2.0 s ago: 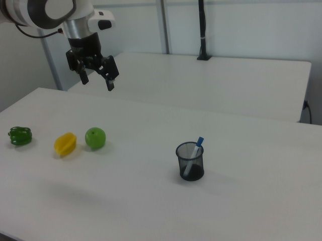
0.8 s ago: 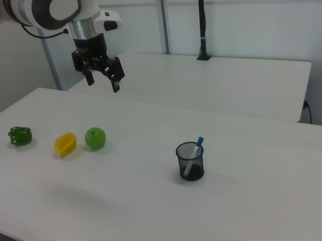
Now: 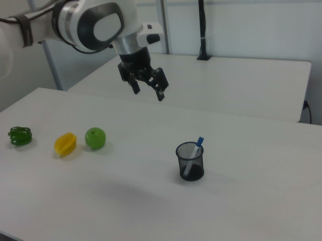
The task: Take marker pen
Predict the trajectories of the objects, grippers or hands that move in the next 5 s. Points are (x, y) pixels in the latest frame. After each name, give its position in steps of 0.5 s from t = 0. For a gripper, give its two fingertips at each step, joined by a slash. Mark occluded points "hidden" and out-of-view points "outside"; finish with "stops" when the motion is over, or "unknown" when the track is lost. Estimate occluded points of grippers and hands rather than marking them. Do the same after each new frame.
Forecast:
blue and white marker pen: (194, 157) (194, 157) (194, 157) (194, 157) (194, 157) (196, 159) (198, 161) (199, 158) (196, 148) (188, 130) (168, 118)
black mesh pen holder: (190, 161) (190, 161) (190, 161) (190, 161) (191, 161) (195, 164) (199, 167) (197, 166) stops
gripper: (160, 98)/(138, 93) (185, 107)/(163, 100) (197, 118)/(180, 112) (203, 127)/(189, 123) (208, 138)/(195, 134) (209, 143)/(197, 140) (206, 143)/(202, 142) (206, 143)/(202, 142) (209, 131)/(205, 130) (207, 109)/(203, 108) (175, 93)/(170, 92)

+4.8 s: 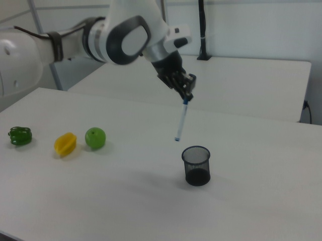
blue and white marker pen: (182, 118) (140, 118) (104, 119) (99, 132) (95, 145) (97, 154) (101, 157) (104, 160) (107, 162) stops
gripper: (190, 98)/(186, 97) (148, 95)/(144, 94) (113, 102)/(109, 101) (98, 122)/(94, 121) (101, 131)/(97, 130) (108, 141)/(105, 140) (110, 144)/(106, 144) (113, 149)/(109, 148) (117, 148)/(105, 146) (122, 140)/(104, 137) (118, 119)/(100, 116)

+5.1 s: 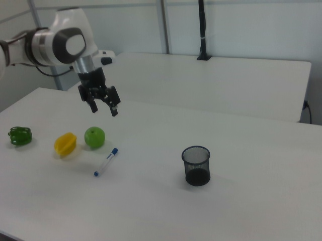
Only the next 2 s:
gripper: (115, 116)/(97, 113) (93, 99)/(74, 95) (77, 97)/(57, 91) (102, 98)/(81, 91) (103, 94)/(81, 87)

